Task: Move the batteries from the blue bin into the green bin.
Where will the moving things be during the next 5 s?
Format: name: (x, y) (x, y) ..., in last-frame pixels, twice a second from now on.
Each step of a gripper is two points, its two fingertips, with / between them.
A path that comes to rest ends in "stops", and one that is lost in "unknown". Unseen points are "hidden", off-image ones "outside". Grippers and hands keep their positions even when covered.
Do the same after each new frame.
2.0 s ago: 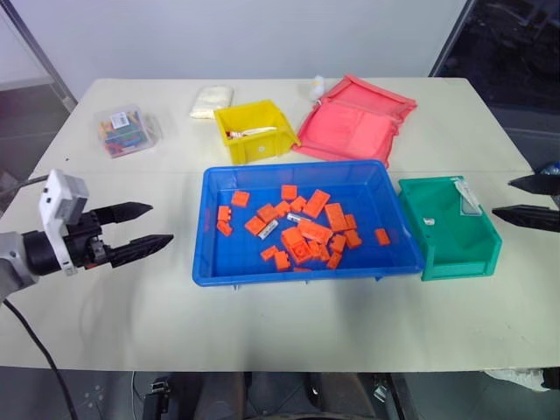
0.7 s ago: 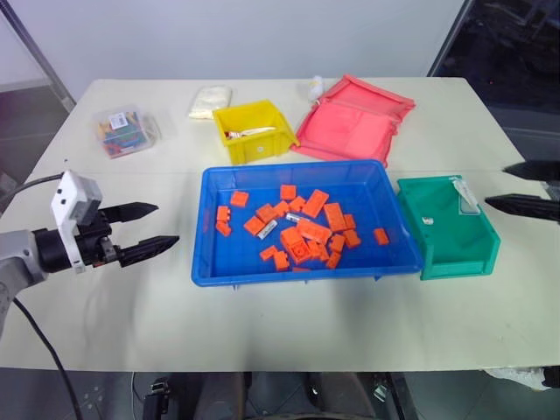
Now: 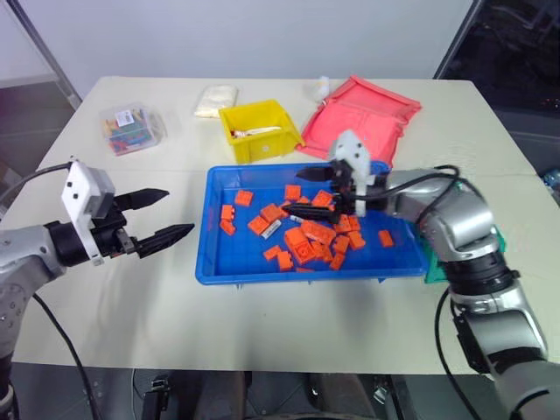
silver battery: (271, 229) (268, 229) (268, 229) (267, 232) (264, 234) (261, 234) (259, 234) (259, 234) (260, 221) stops
square orange brick: (258, 226) (255, 226) (255, 226) (255, 226) (250, 222) (245, 217) (241, 213) stops
square orange brick: (271, 213) (267, 213) (267, 213) (267, 213) (265, 211) (262, 208) (260, 206) stops
square orange brick: (295, 237) (292, 237) (291, 236) (291, 240) hidden hidden hidden (285, 236) (286, 231) stops
left gripper: (170, 192)/(195, 225) (176, 196)/(203, 228) (174, 191)/(204, 220) (178, 191)/(207, 220) (177, 189)/(208, 218) (177, 187)/(208, 216) (177, 186)/(208, 214) (178, 186)/(210, 214) (178, 183)/(210, 211) (183, 183)/(214, 211) (185, 188)/(216, 216)
right gripper: (296, 174)/(281, 207) (275, 207)/(257, 231) (276, 212)/(258, 241) (275, 222)/(258, 252) (271, 222)/(256, 251) (268, 220)/(256, 248) (265, 220)/(255, 245) (258, 227)/(253, 239) (255, 190)/(251, 198) (257, 197)/(248, 216) (270, 213)/(259, 241)

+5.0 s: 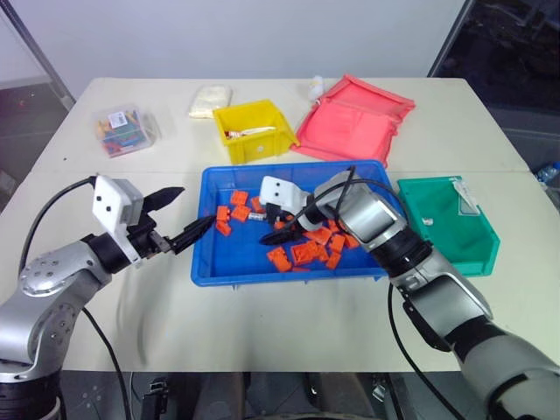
silver battery: (261, 217) (260, 212) (261, 215) (261, 217) (304, 161) (432, 178) (461, 228) (451, 240) (454, 241) hidden hidden
square orange brick: (286, 229) (286, 229) (286, 229) (287, 228) (291, 226) (292, 226) (292, 226) (288, 226) (290, 226) (290, 226) (269, 221)
square orange brick: (302, 254) (302, 254) (302, 254) (302, 254) (306, 254) (307, 255) (307, 255) (303, 254) (304, 254) (304, 254) (291, 258)
left gripper: (185, 188)/(216, 216) (187, 188)/(218, 215) (189, 190)/(220, 217) (188, 192)/(220, 218) (212, 181)/(238, 213) (247, 180)/(264, 214) (239, 182)/(258, 215) (229, 178)/(249, 210) (221, 186)/(244, 217) (216, 187)/(242, 218) (214, 190)/(238, 223)
right gripper: (270, 213)/(259, 241) (270, 206)/(260, 231) (261, 205)/(254, 229) (257, 209)/(253, 223) (300, 155)/(296, 165) (426, 173)/(422, 181) (477, 204)/(464, 218) (417, 135)/(389, 171) (344, 186)/(326, 218) (327, 207)/(311, 237) (329, 211)/(312, 233)

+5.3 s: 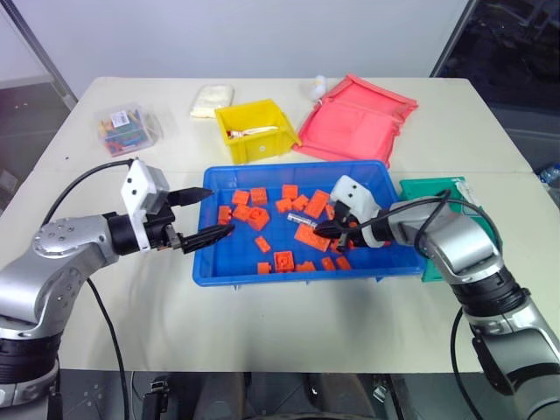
silver battery: (298, 219) (300, 219) (301, 218) (298, 208) (296, 199) (387, 178) (439, 218) (449, 247) hidden hidden hidden
long orange brick: (312, 238) (310, 249) (309, 255) (308, 255) (307, 255) (310, 255) stops
left gripper: (213, 192)/(235, 226) (215, 192)/(237, 226) (217, 193)/(239, 227) (220, 196)/(241, 231) (223, 199)/(244, 235) (239, 201)/(256, 237) (244, 199)/(258, 235) (239, 197)/(255, 234) (232, 200)/(249, 238) (228, 200)/(246, 238) (226, 196)/(246, 234)
right gripper: (331, 213)/(313, 231) (314, 207)/(300, 227) (299, 201)/(289, 220) (295, 197)/(288, 211) (291, 192)/(287, 201) (383, 173)/(379, 181) (449, 191)/(438, 207) (407, 176)/(387, 203) (349, 189)/(329, 219) (330, 215)/(317, 236) (325, 224)/(319, 234)

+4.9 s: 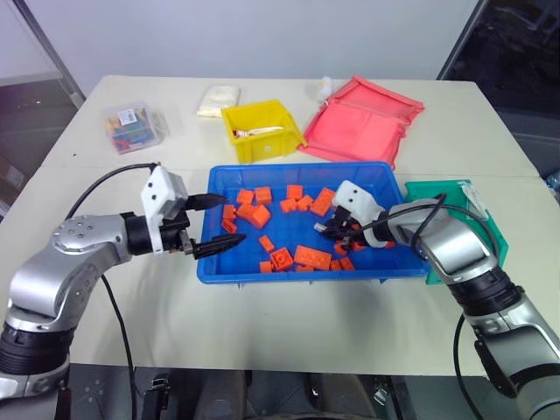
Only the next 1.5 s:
silver battery: (326, 231) (360, 193) (405, 186) (447, 239)
left gripper: (227, 198)/(247, 236) (244, 183)/(260, 220) (263, 174)/(275, 212) (270, 177)/(281, 214)
right gripper: (326, 224)/(320, 234) (360, 187)/(354, 197) (409, 174)/(398, 185) (447, 192)/(421, 213)

